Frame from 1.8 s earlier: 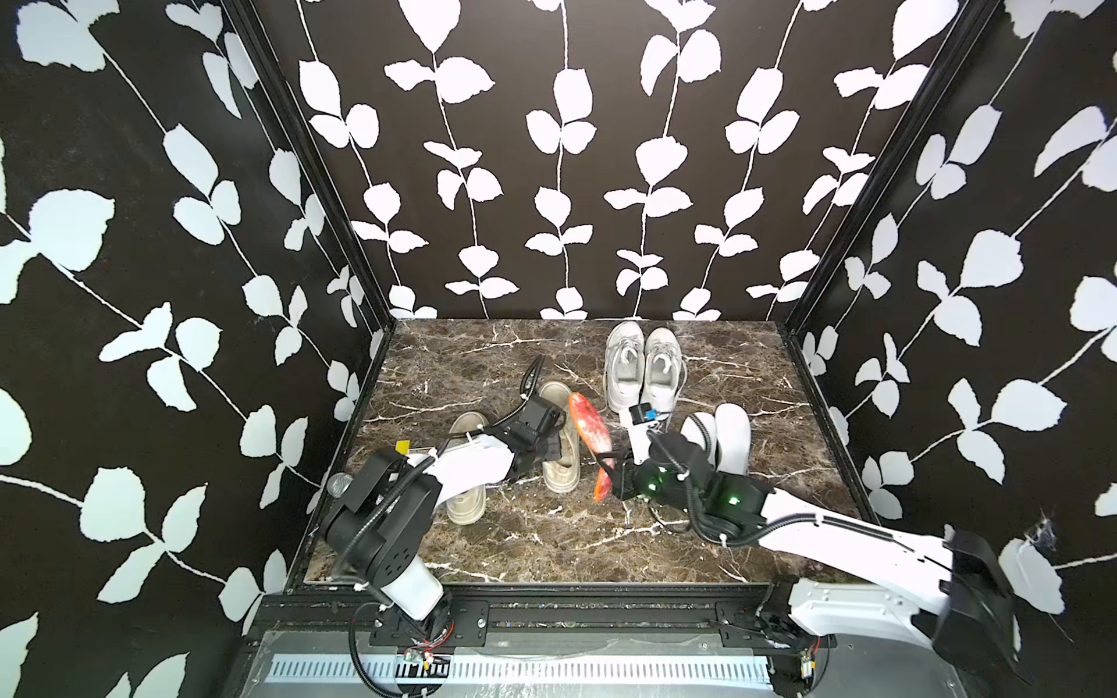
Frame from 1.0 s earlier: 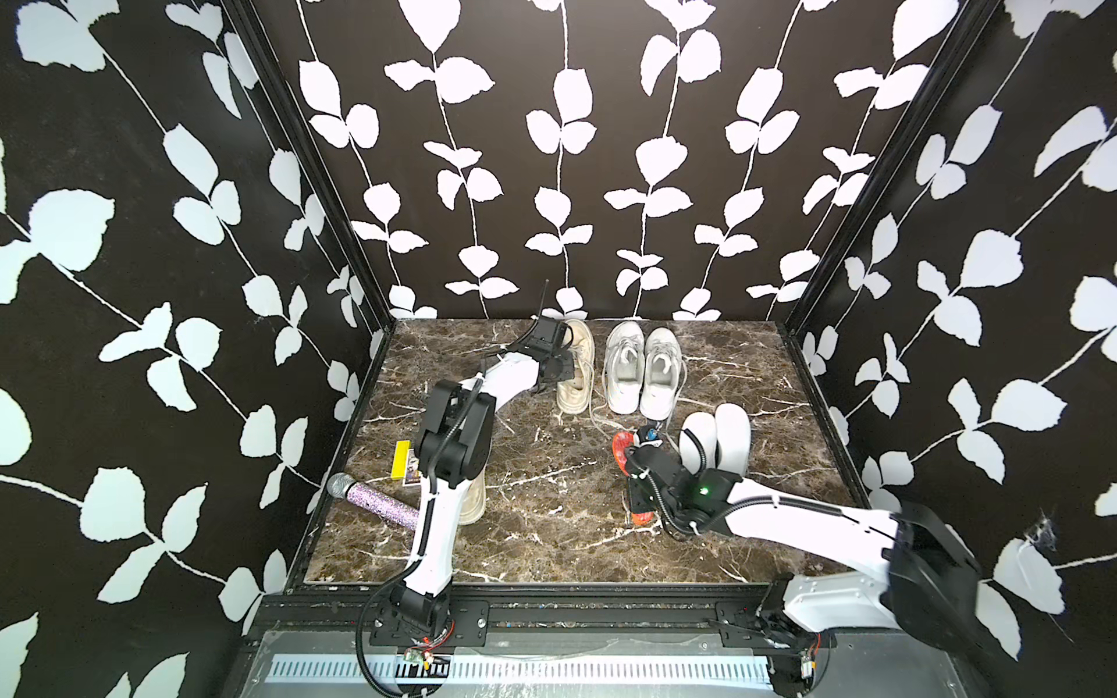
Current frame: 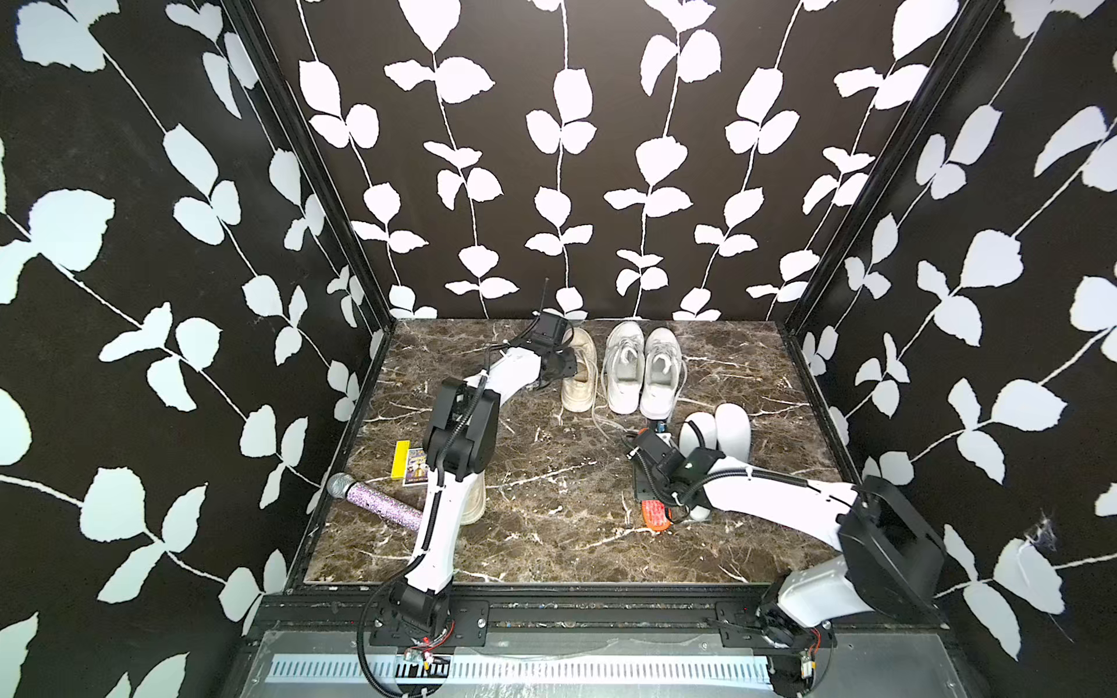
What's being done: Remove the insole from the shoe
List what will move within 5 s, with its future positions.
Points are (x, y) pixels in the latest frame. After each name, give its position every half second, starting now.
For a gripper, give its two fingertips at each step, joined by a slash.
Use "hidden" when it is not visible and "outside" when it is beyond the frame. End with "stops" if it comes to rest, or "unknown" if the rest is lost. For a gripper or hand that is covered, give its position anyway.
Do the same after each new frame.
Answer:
beige sneaker: (466, 468) (466, 468) (466, 468) (466, 468) (486, 462) (541, 466) (574, 473) stops
red-orange insole: hidden (464, 473) hidden hidden hidden hidden hidden (581, 480) stops
robot's left gripper: (562, 369)/(572, 366) (527, 377)/(554, 373) (478, 443)/(511, 439) (441, 489)/(469, 480) (463, 486)/(468, 484) (527, 482)/(528, 482) (567, 490)/(572, 489) (559, 480)/(574, 479) (563, 474)/(577, 475) (567, 465)/(570, 465) (563, 460)/(564, 460)
robot's right gripper: (638, 480)/(667, 479) (639, 480)/(672, 479) (631, 481)/(662, 480) (631, 477)/(662, 476) (631, 478)/(662, 477) (630, 479)/(661, 478) (605, 476)/(625, 473) (586, 470)/(600, 467) (592, 475)/(600, 473) (599, 471)/(601, 471) (624, 470)/(625, 470)

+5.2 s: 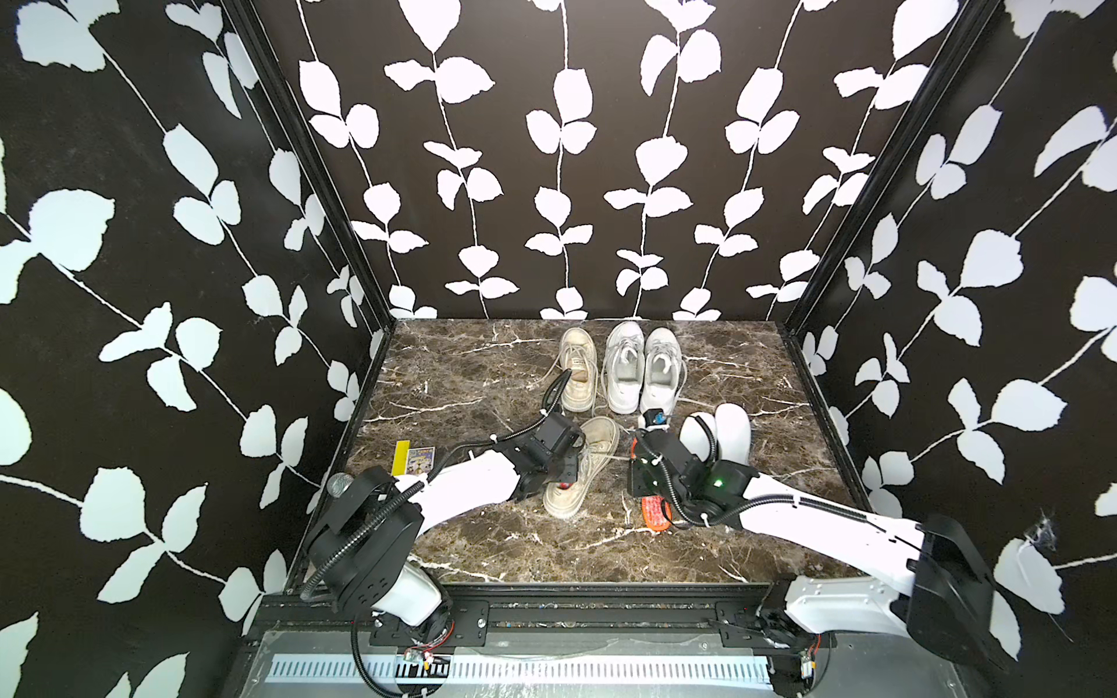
robot's right gripper: (633, 464)/(634, 464) (664, 441)/(665, 441) (630, 434)/(631, 434) (595, 451)/(616, 445) (582, 474)/(596, 468) (600, 465)/(601, 465) (644, 453)/(646, 453) (661, 452)/(662, 452) (616, 452)/(642, 444) (585, 456)/(611, 444) (593, 472)/(616, 460)

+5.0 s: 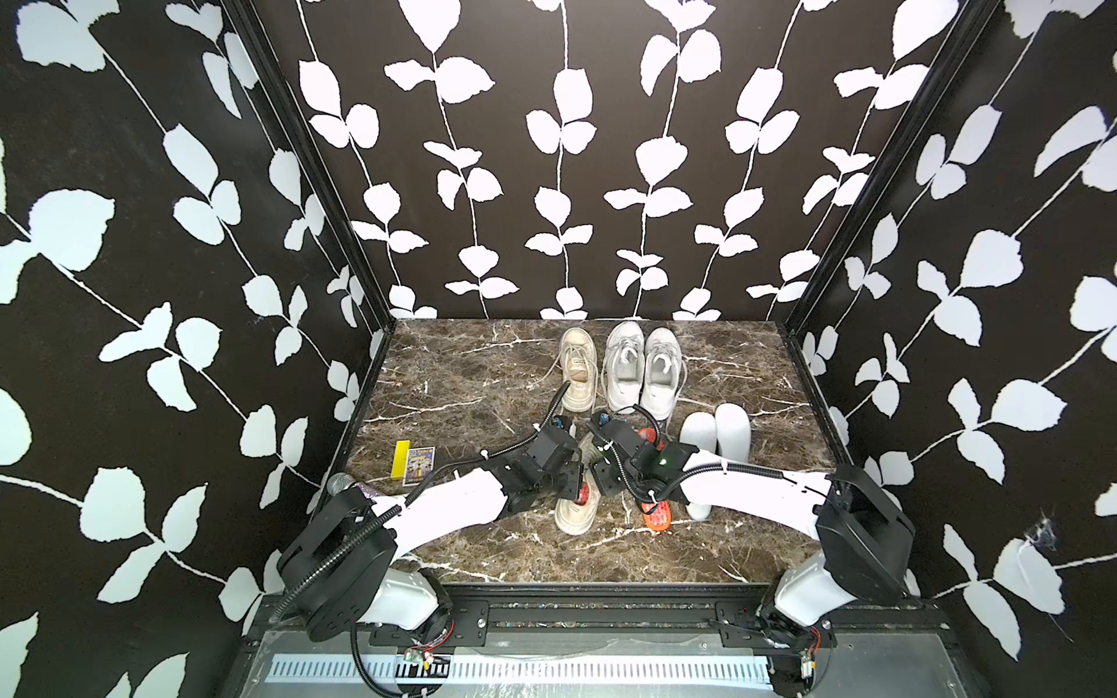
robot's right gripper: (593, 472)/(616, 460) (591, 466)/(610, 456) (597, 448)/(612, 442) (594, 450)/(611, 444) (594, 459)/(611, 453) (594, 448)/(605, 445) (594, 443)/(608, 440) (589, 415)/(612, 413) (578, 391)/(607, 390) (591, 445)/(618, 439) (583, 473)/(605, 466)

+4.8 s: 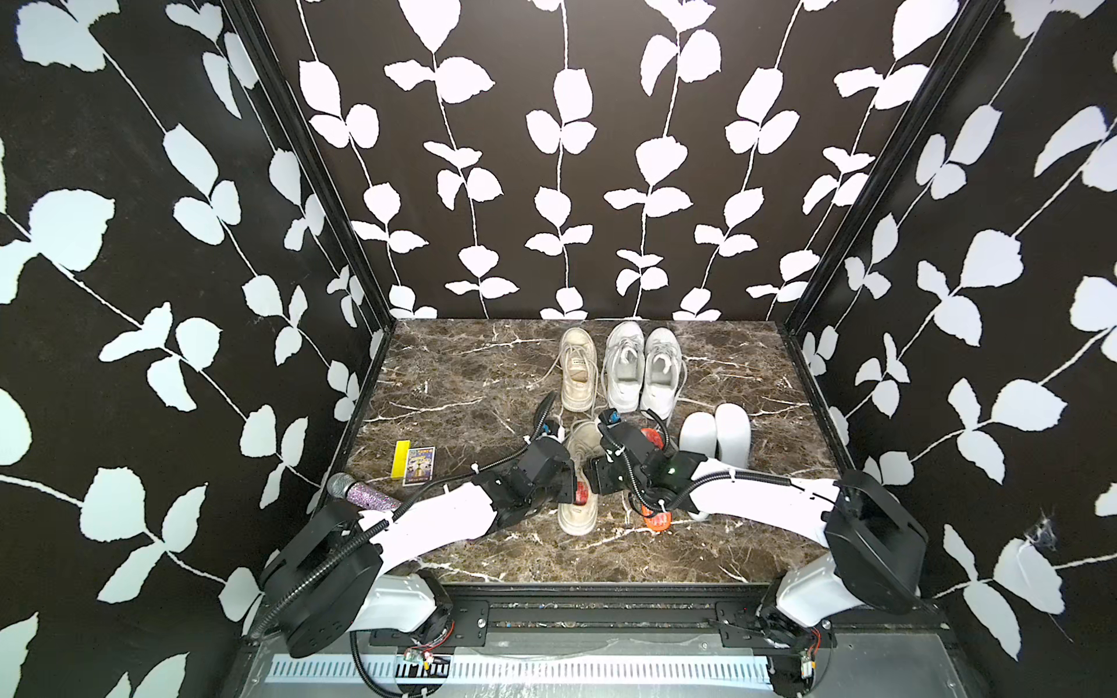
robot's right gripper: (584, 470)/(608, 463) (581, 476)/(602, 468) (582, 481)/(599, 475) (598, 472)/(603, 470) (620, 466)/(621, 466) (612, 466)/(622, 464) (584, 472)/(597, 468) (587, 493)/(603, 489) (574, 495)/(596, 489) (579, 491)/(584, 490) (576, 483)/(580, 482)

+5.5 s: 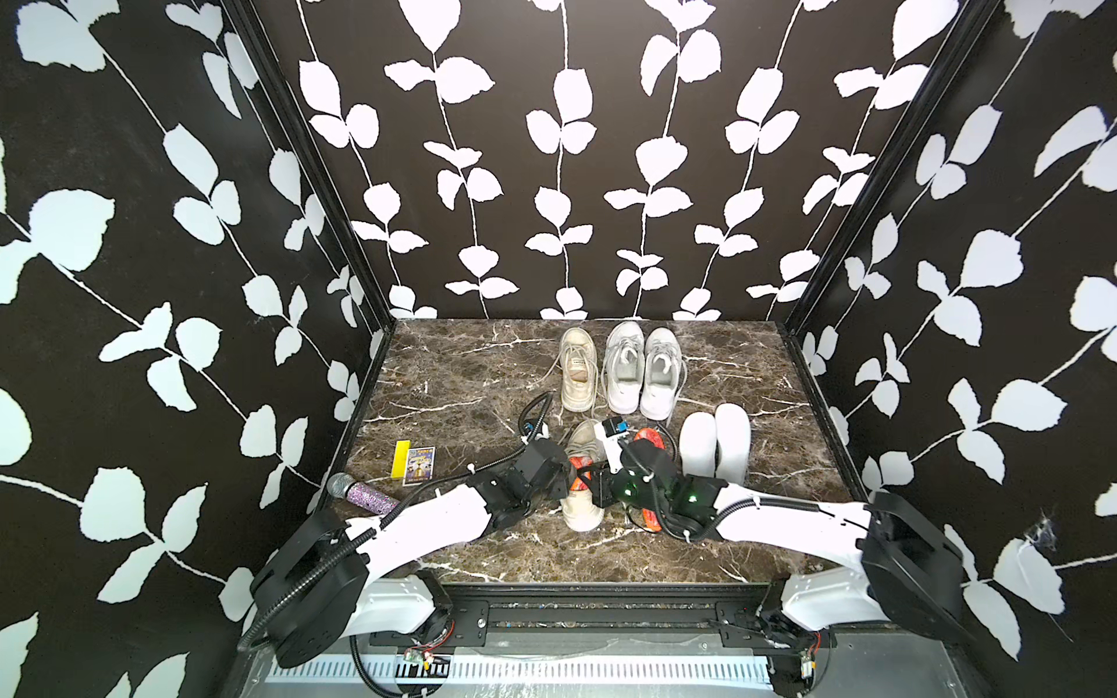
beige sneaker: (585, 476) (593, 475) (569, 475) (521, 455) (517, 419) (528, 387) (535, 381) stops
red-orange insole: (581, 471) (590, 467) (611, 446) (612, 467) (610, 480) (617, 482) stops
robot's left gripper: (556, 470)/(557, 470) (561, 470)/(561, 470) (545, 470)/(546, 470) (503, 449)/(504, 449) (498, 415)/(499, 414) (521, 378)/(521, 378) (512, 373)/(533, 368) (463, 383)/(506, 378) (410, 414)/(454, 409) (418, 416)/(461, 418) (431, 417)/(473, 420)
robot's right gripper: (577, 474)/(580, 473) (595, 468)/(598, 467) (613, 452)/(615, 451) (614, 468)/(617, 467) (606, 488)/(609, 488) (609, 495)/(622, 493) (615, 484)/(650, 475) (696, 403)/(748, 402) (731, 423)/(777, 424) stops

